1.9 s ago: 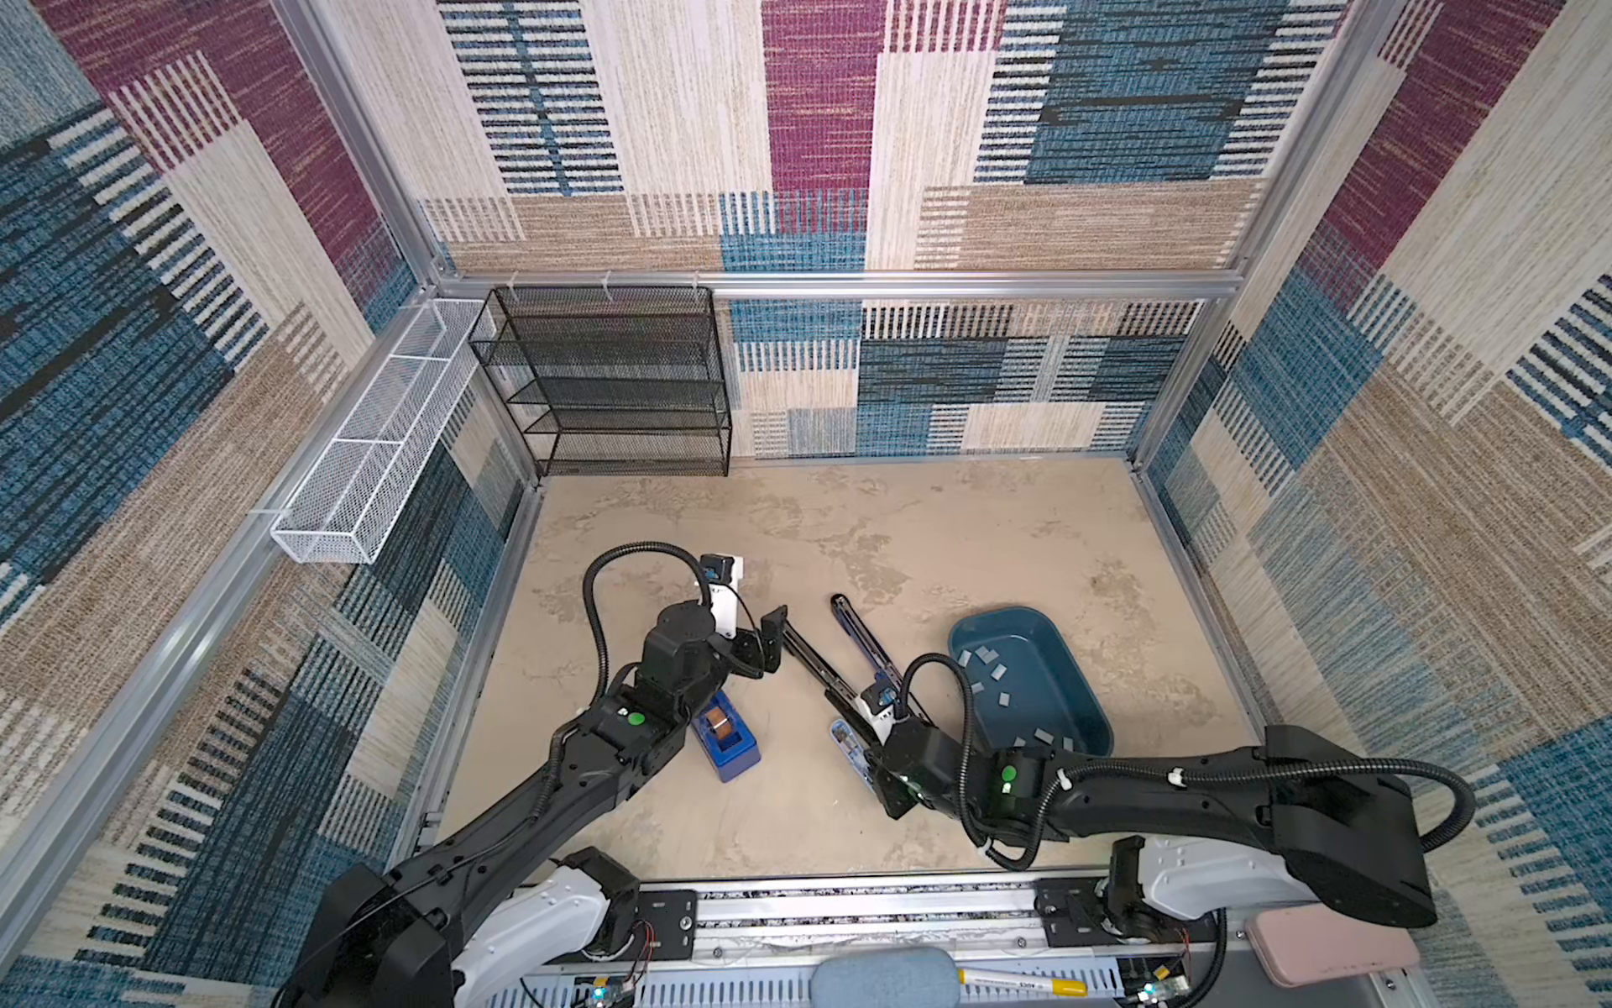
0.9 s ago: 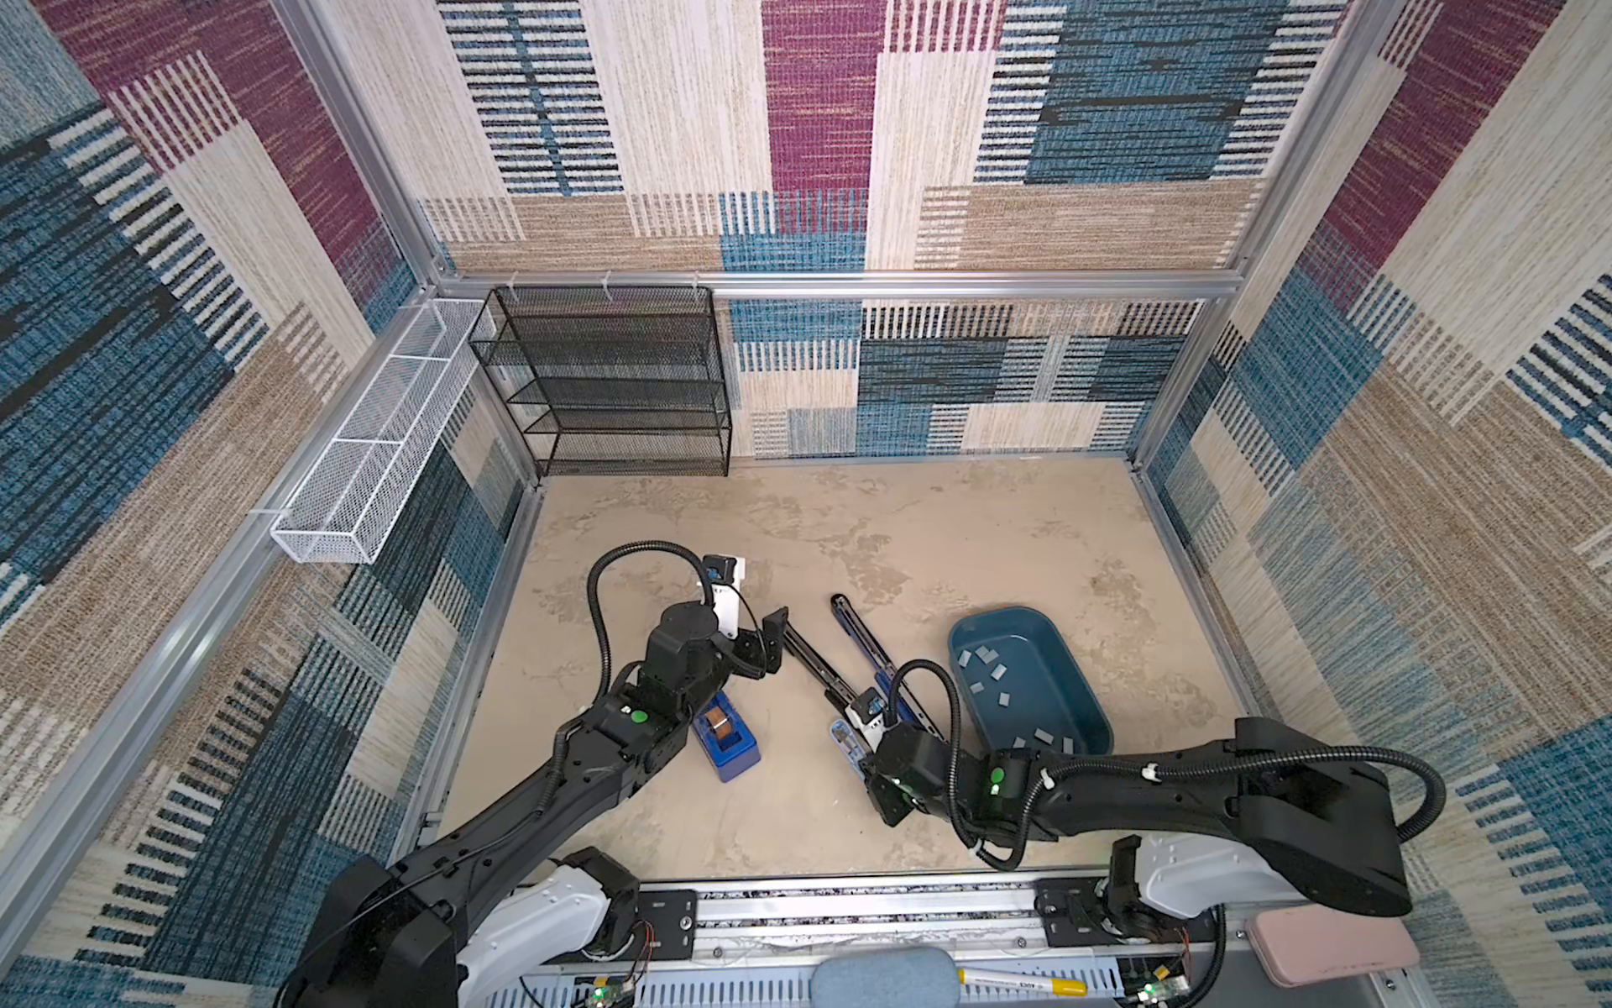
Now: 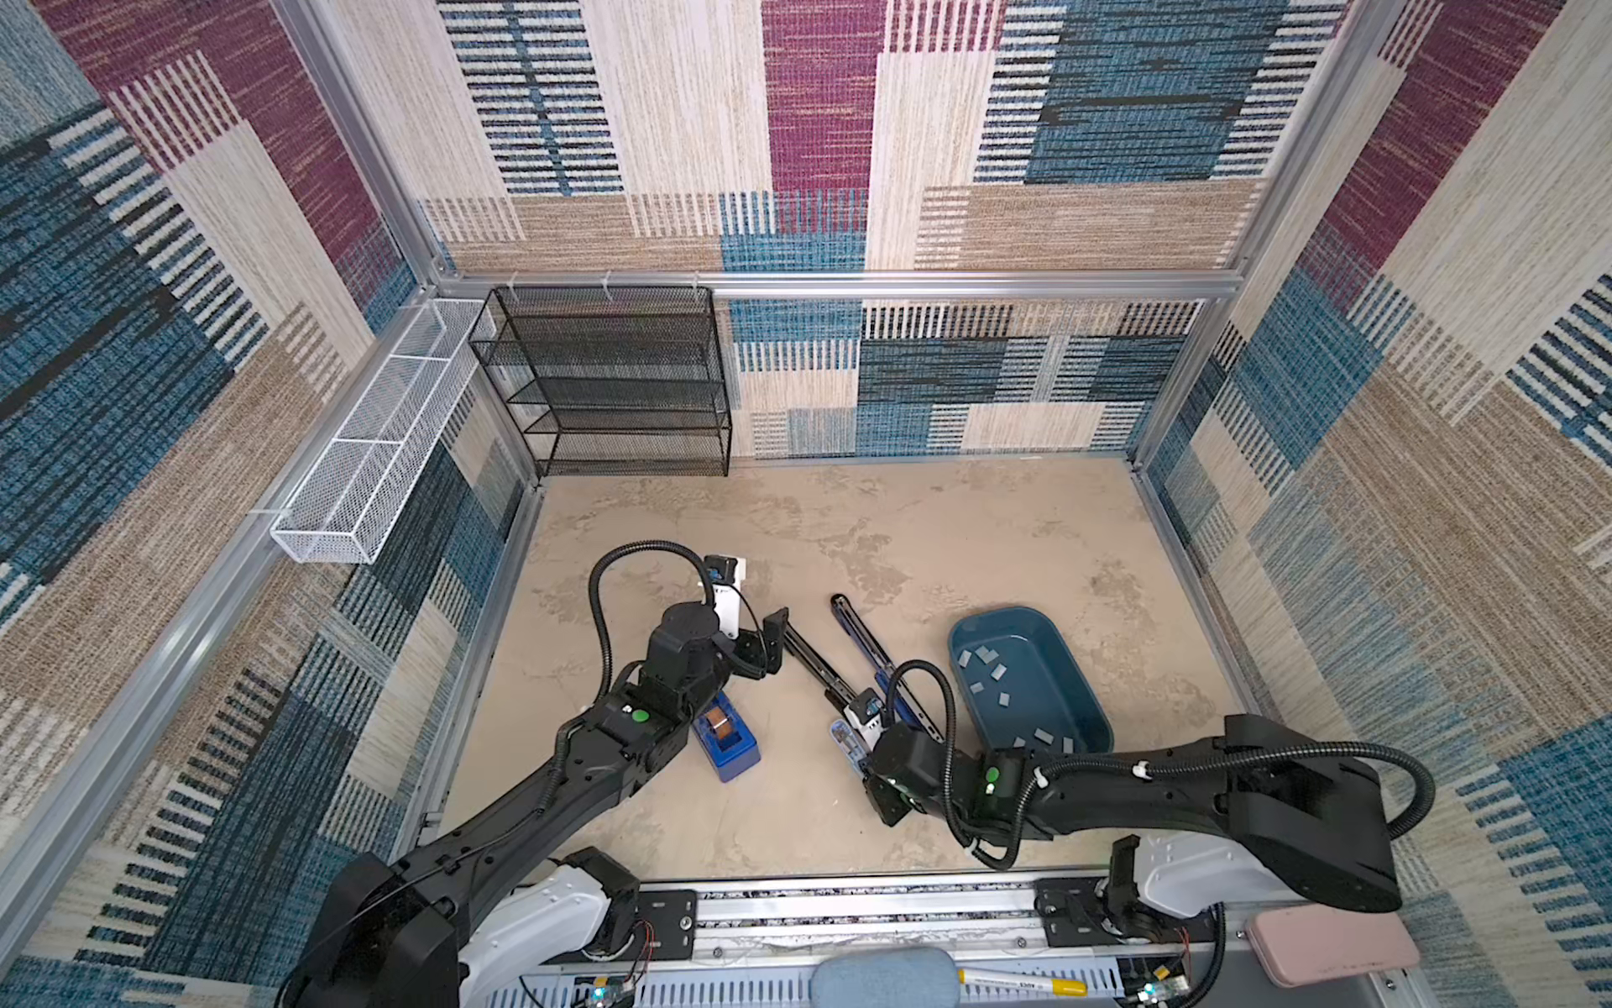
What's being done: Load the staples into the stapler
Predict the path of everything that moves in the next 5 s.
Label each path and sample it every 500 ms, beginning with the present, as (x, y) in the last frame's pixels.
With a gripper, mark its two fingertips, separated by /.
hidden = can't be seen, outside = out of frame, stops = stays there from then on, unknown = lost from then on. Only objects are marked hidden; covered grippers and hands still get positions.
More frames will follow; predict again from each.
robot's right gripper: (862, 765)/(867, 760) (863, 763)/(869, 758) (864, 762)/(870, 757) (864, 763)/(870, 758) (863, 764)/(868, 759) (864, 766)/(870, 762) (865, 772)/(877, 763) (870, 762)/(887, 750) (968, 622)/(997, 625) (1006, 660)/(1025, 664) (992, 658)/(1014, 662)

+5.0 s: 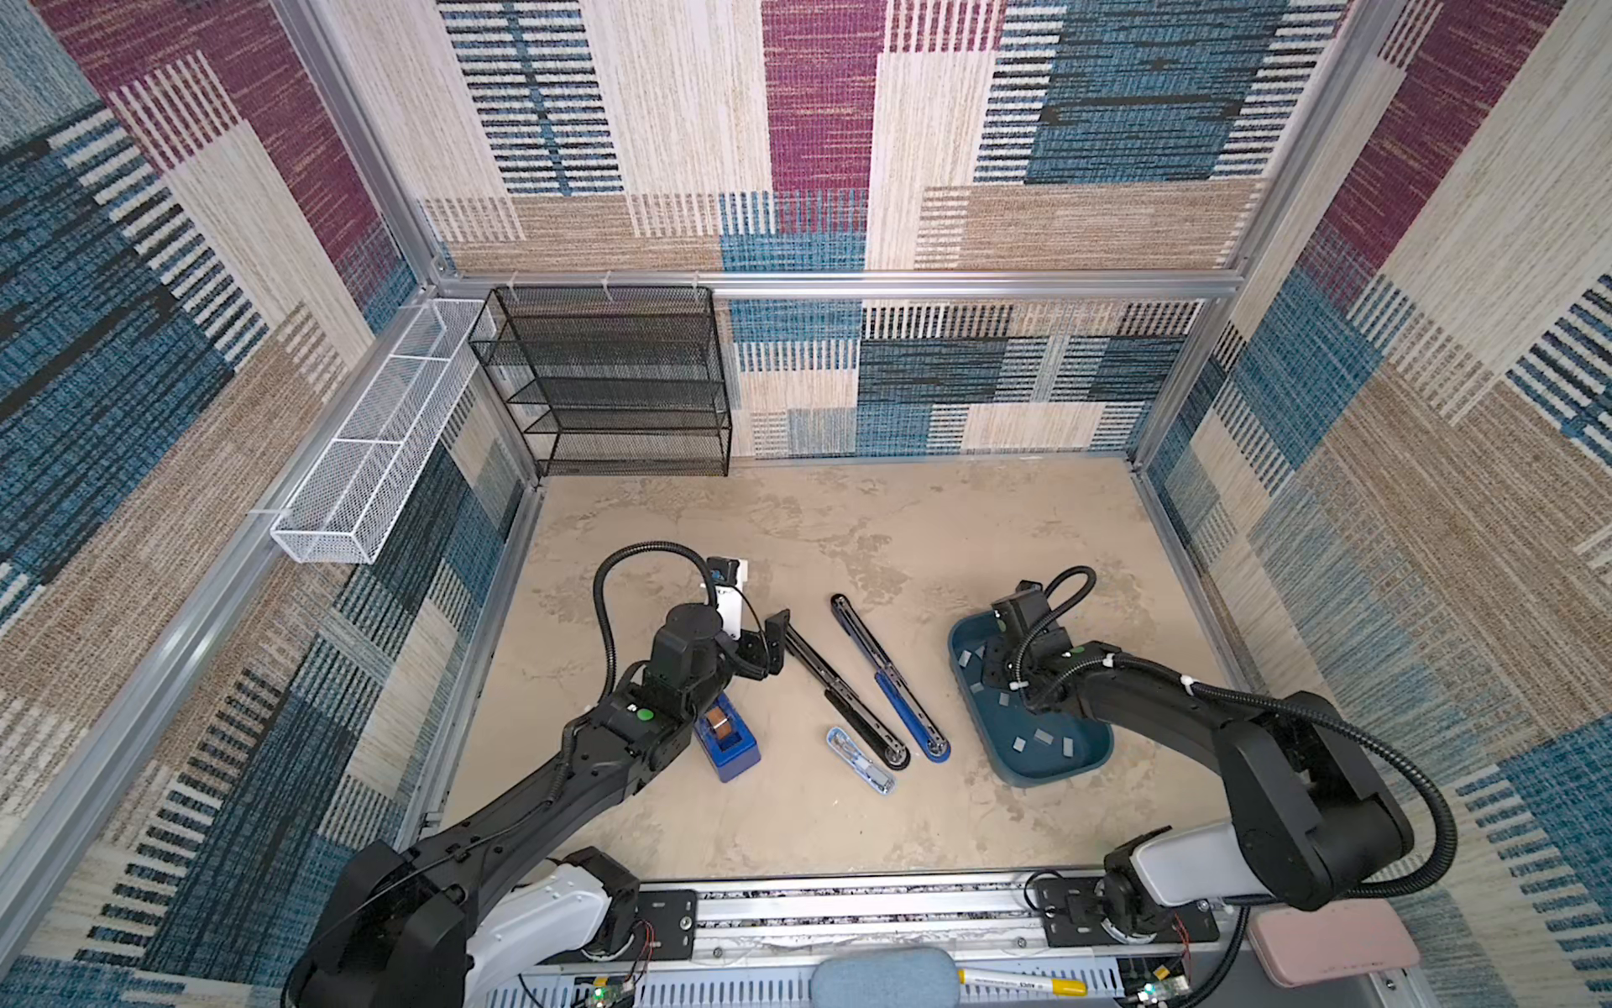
robot's right gripper: (991, 659)/(1014, 662) (991, 665)/(1011, 669) (993, 667)/(1005, 669) (991, 661)/(1001, 664) (996, 665)/(1003, 667) (1003, 637)/(1010, 638) (919, 662)/(926, 660) (888, 711)/(894, 707) (888, 725)/(893, 721) stops

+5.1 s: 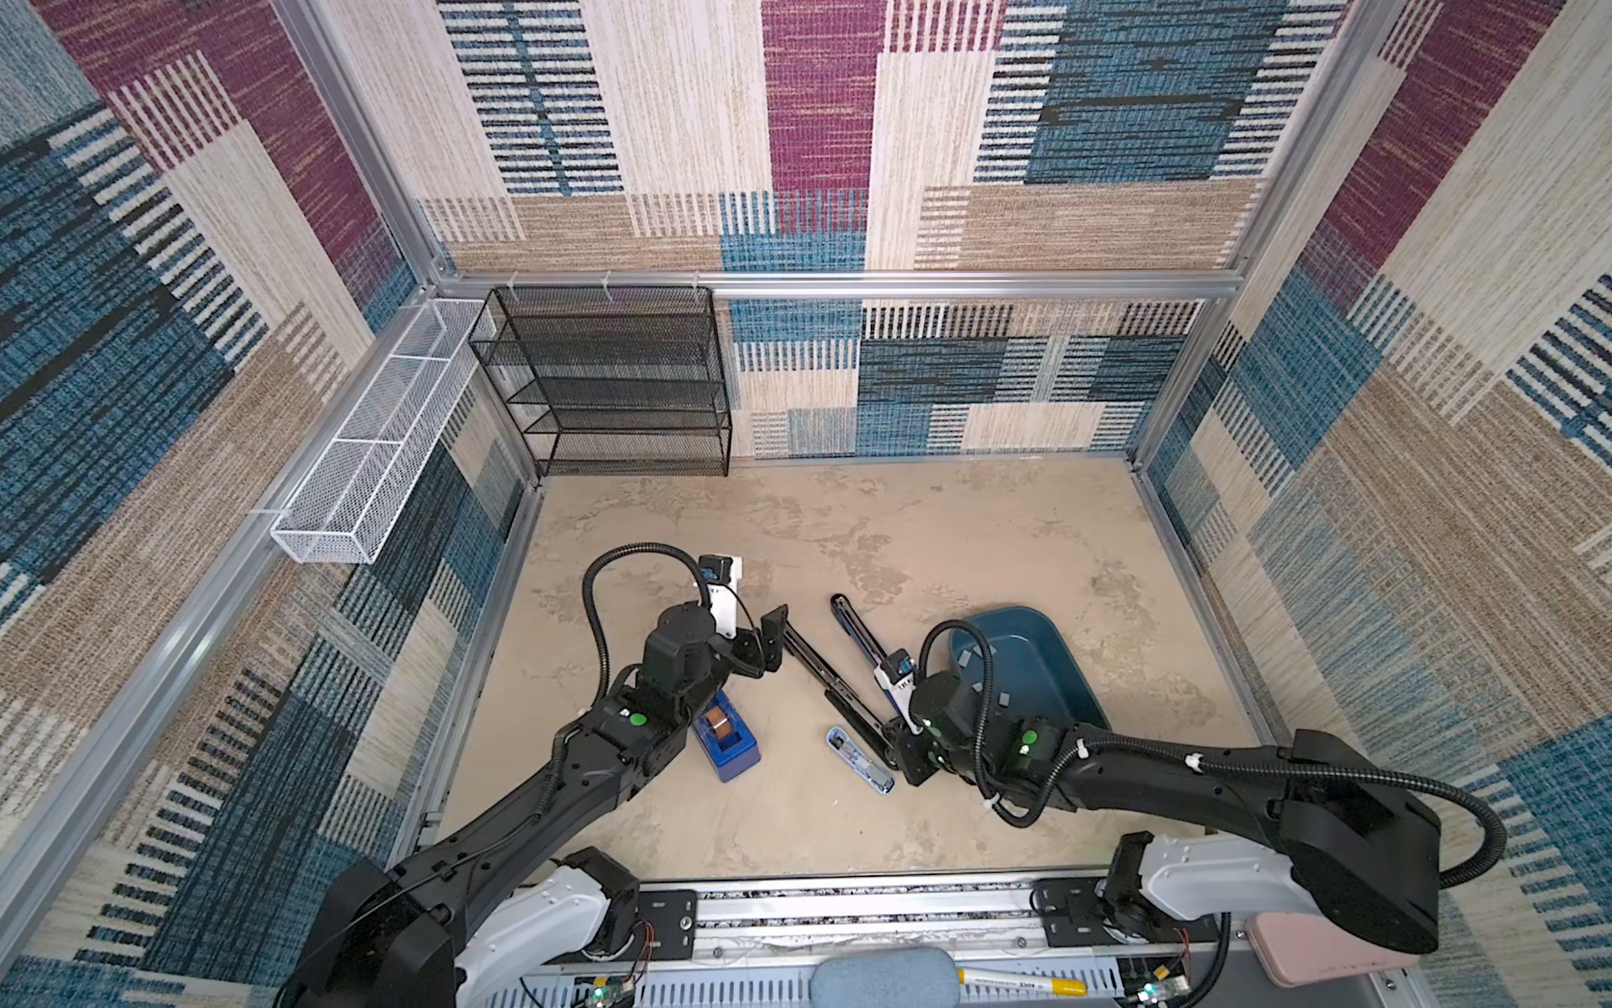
robot's right gripper: (884, 731)/(889, 727) (884, 731)/(890, 726) (886, 729)/(891, 725) (885, 730)/(890, 725) (881, 729)/(887, 725) (880, 731)/(886, 727) (878, 734)/(883, 730) (881, 739)/(887, 736) (881, 744)/(897, 735) (885, 740)/(903, 730) (905, 669)/(921, 666)

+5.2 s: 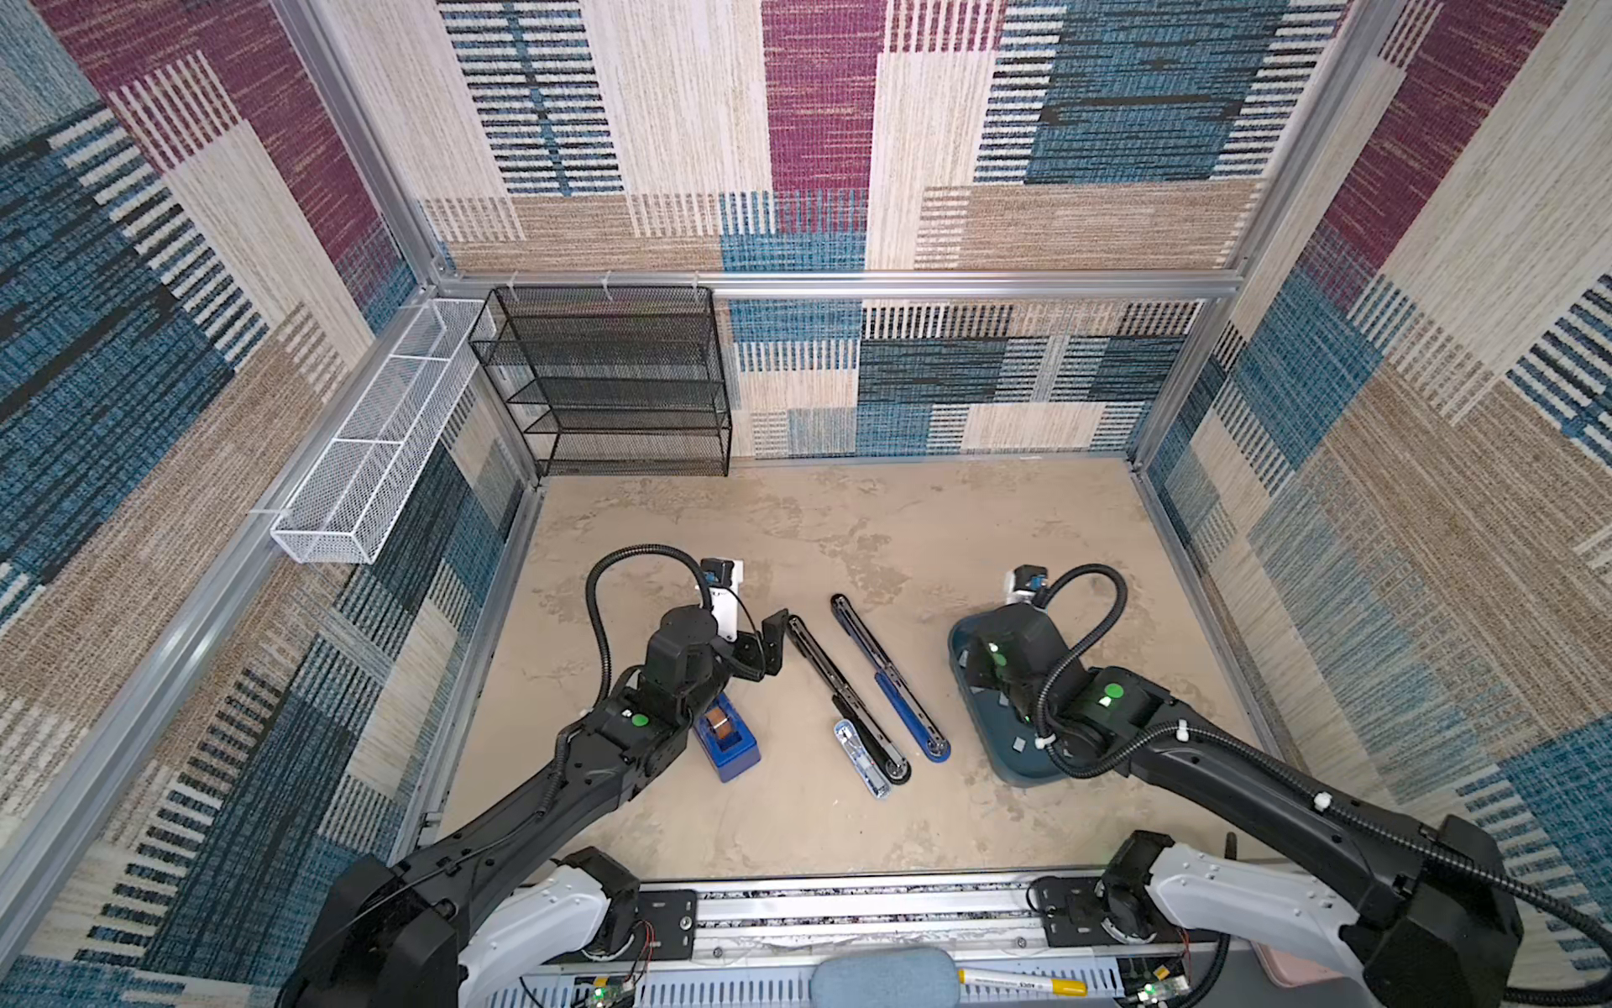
robot's right gripper: (973, 633)/(993, 636) (1002, 641)/(1028, 648) (980, 649)/(1005, 653) (983, 650)/(1006, 654) (988, 652)/(1008, 656) (982, 652)/(1007, 657) (988, 653)/(1005, 656) (999, 655)/(1012, 658) stops

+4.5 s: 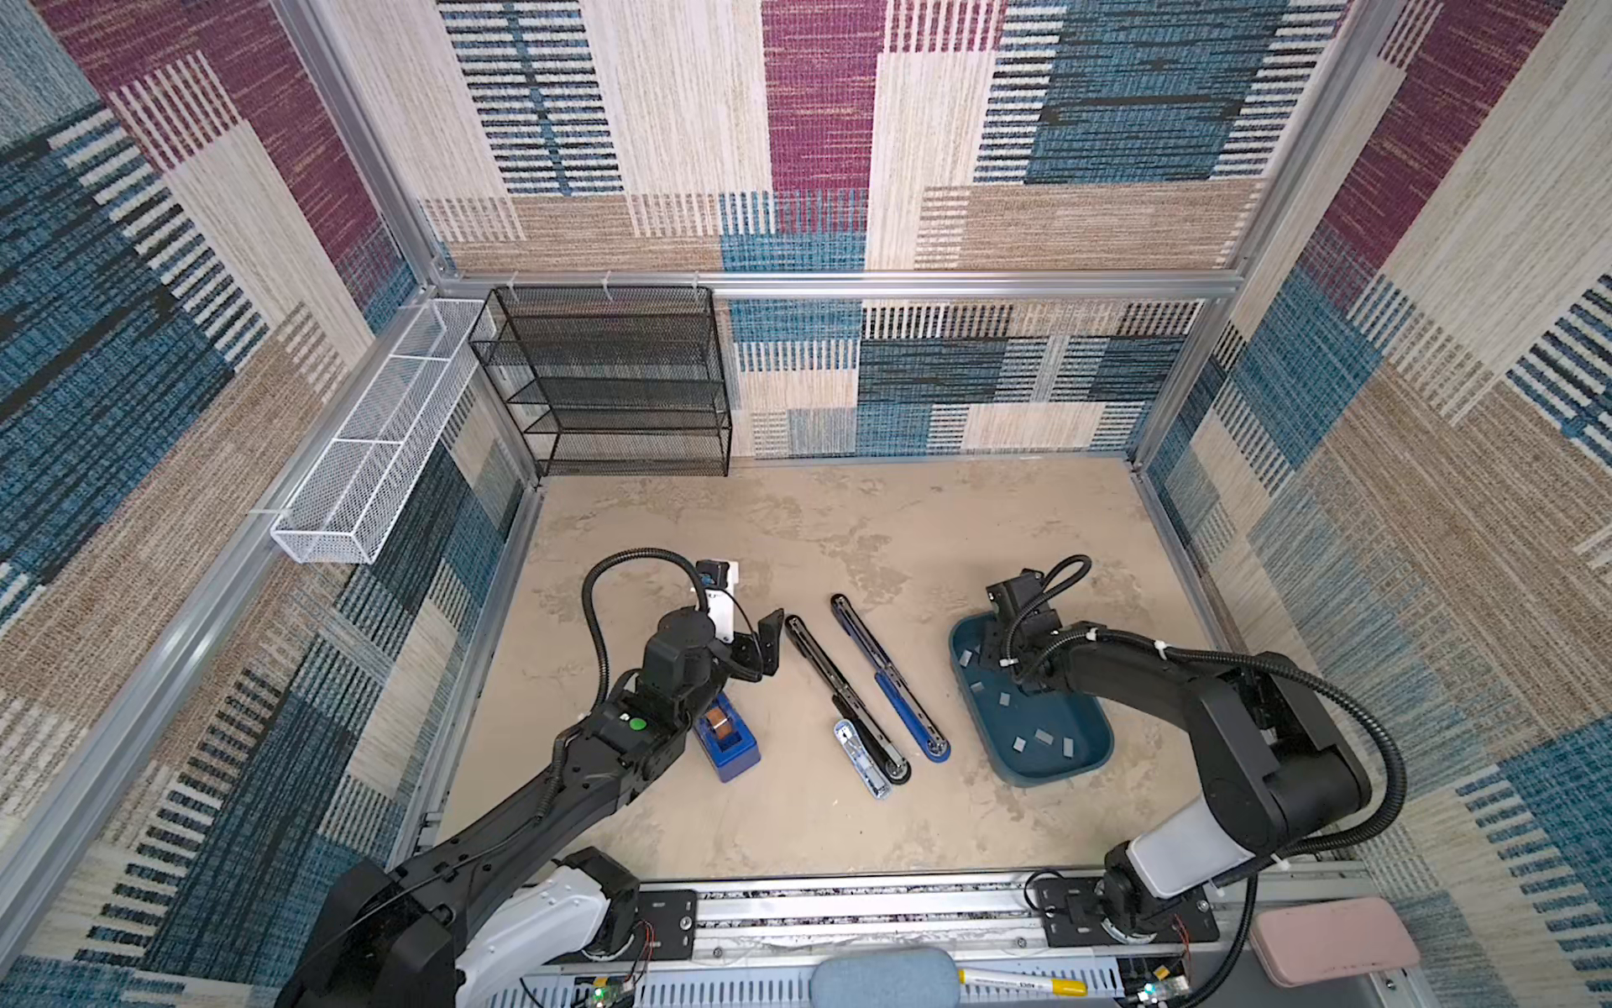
robot's right gripper: (996, 646)/(1014, 650) (999, 643)/(1021, 649) (1005, 640)/(1023, 645) (1001, 640)/(1009, 643) (1007, 651)/(1014, 653) (1016, 632)/(1026, 634) (974, 626)/(982, 626) (921, 657)/(928, 655) (911, 693)/(918, 690) (941, 721)/(951, 719) (942, 730)/(949, 728)

